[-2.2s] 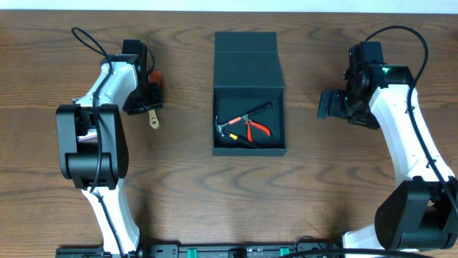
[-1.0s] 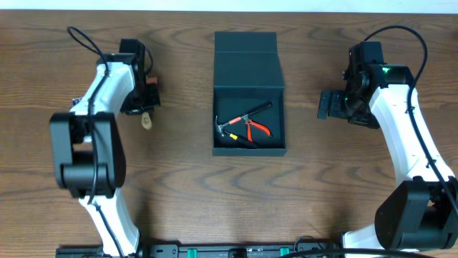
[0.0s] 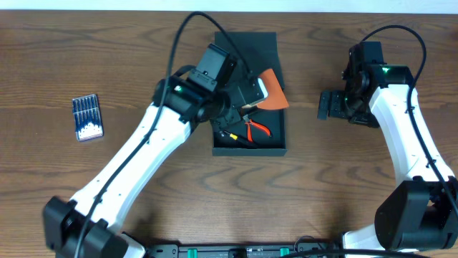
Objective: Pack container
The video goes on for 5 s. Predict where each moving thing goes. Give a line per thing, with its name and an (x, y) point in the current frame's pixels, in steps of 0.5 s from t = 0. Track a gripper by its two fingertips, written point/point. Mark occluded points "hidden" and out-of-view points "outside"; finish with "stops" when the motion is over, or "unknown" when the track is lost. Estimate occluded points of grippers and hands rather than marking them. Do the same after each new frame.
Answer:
orange scraper with wooden handle: (258, 96) (255, 108) (254, 116) (253, 118) stops
robot's left gripper: (236, 104)/(238, 107) (240, 115)/(241, 118) (238, 109)/(243, 126) (209, 84)/(223, 104) (49, 68)/(93, 68) (54, 108)/(90, 100) (72, 103)/(106, 100) (73, 106)/(106, 104) (70, 112)/(103, 108) (74, 118)/(106, 114) (76, 118)/(108, 115)

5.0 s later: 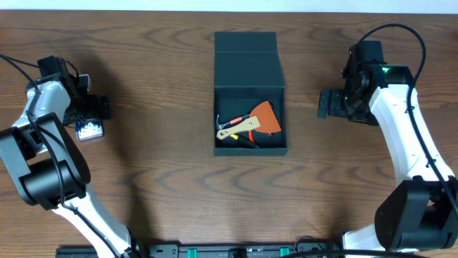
blue precision screwdriver set: (87, 118) (87, 118) (91, 117) (93, 119) (136, 105) (205, 77) (254, 119) (240, 123) stops
robot's left gripper: (76, 118)/(108, 115) (77, 120)/(109, 115) (83, 121)/(103, 118) (83, 121)/(103, 118) (90, 96)/(113, 96) (197, 71)/(212, 90) (250, 105)/(250, 128) (237, 108)/(239, 129) (232, 103)/(238, 130) (224, 71)/(238, 105) (164, 40)/(166, 41)
robot's right gripper: (322, 112)/(359, 118) (323, 113)/(359, 119) (323, 114)/(359, 119) (323, 114)/(359, 120) (323, 114)/(359, 119) (322, 114)/(359, 119) (323, 115)/(359, 120) (323, 116)/(359, 121) (323, 116)/(359, 121) (322, 103)/(358, 107) (327, 49)/(327, 49)

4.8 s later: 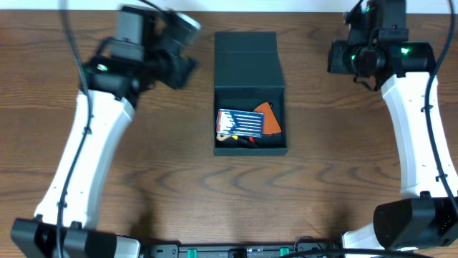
robot's left gripper: (173, 49)/(191, 60) (172, 46)/(173, 45) (184, 57)/(185, 57) (205, 68)/(205, 67) (214, 69)/(214, 69) (210, 79)/(210, 79) (210, 81)/(210, 81) (217, 81)/(218, 81) (220, 70)/(220, 70) (220, 66)/(220, 66) (220, 64)/(220, 64)
robot's right gripper: (332, 54)/(332, 54) (317, 57)/(317, 57) (302, 72)/(302, 72) (291, 84)/(291, 84) (286, 83)/(286, 83) (288, 82)/(288, 82) (285, 80)/(285, 80) (284, 80)/(284, 80) (280, 80)/(280, 80) (280, 80)/(280, 80) (286, 78)/(286, 78)

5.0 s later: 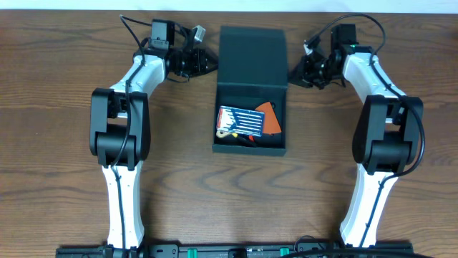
robot's left gripper: (220, 64)/(220, 64) (221, 59)/(221, 59) (206, 67)/(206, 67) (204, 66)/(204, 66) (214, 60)/(214, 60) (213, 59)/(214, 59) (209, 65)/(209, 65) (210, 67)/(211, 66) (214, 65)/(214, 65) (215, 64)/(216, 64) (218, 62)/(218, 62)
robot's right gripper: (286, 78)/(286, 78) (286, 76)/(286, 76) (288, 78)/(288, 78) (291, 78)/(291, 78) (278, 75)/(278, 75) (277, 75)/(277, 75) (276, 75)/(276, 75) (276, 75)/(276, 75) (276, 74)/(276, 74) (275, 76)/(275, 76) (278, 86)/(278, 86)

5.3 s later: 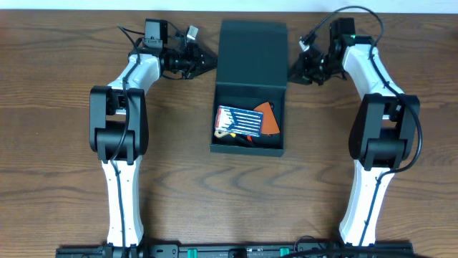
dark box with hinged lid: (250, 89) (251, 86) (251, 83) (247, 92) (247, 92) (247, 92) (246, 91) (244, 89) (247, 76) (251, 86) (250, 104)
robot's left gripper: (219, 63)/(220, 63) (220, 56)/(220, 56) (217, 60)/(217, 60) (215, 63)/(216, 62) (206, 73)/(206, 72) (212, 70)/(212, 70) (214, 69)/(214, 68) (215, 69)/(215, 68) (220, 61)/(220, 61) (222, 65)/(222, 65) (220, 73)/(220, 73)
robot's right gripper: (284, 76)/(284, 76) (286, 70)/(286, 70) (285, 73)/(285, 73) (286, 69)/(286, 69) (290, 71)/(290, 71) (281, 77)/(281, 77) (277, 72)/(277, 72) (274, 69)/(274, 69) (273, 71)/(273, 71) (272, 66)/(272, 66) (278, 71)/(278, 71)

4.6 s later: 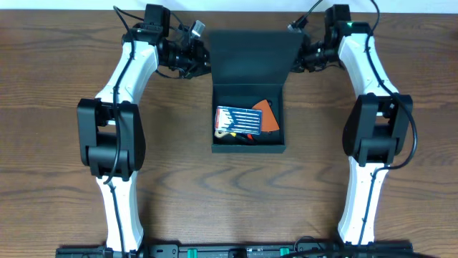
dark box with hinged lid: (251, 90) (250, 107) (250, 118) stops
robot's left gripper: (222, 67)/(222, 67) (217, 80)/(217, 80) (186, 93)/(187, 93) (168, 86)/(168, 86) (202, 86)/(202, 86) (211, 105)/(212, 105) (217, 107)/(218, 107) (222, 114)/(222, 114) stops
robot's right gripper: (272, 64)/(272, 64) (281, 76)/(281, 76) (290, 84)/(290, 84) (289, 92)/(289, 92) (309, 83)/(309, 83) (284, 99)/(284, 99) (277, 123)/(277, 123) (276, 129)/(276, 129) (277, 133)/(277, 133) stops

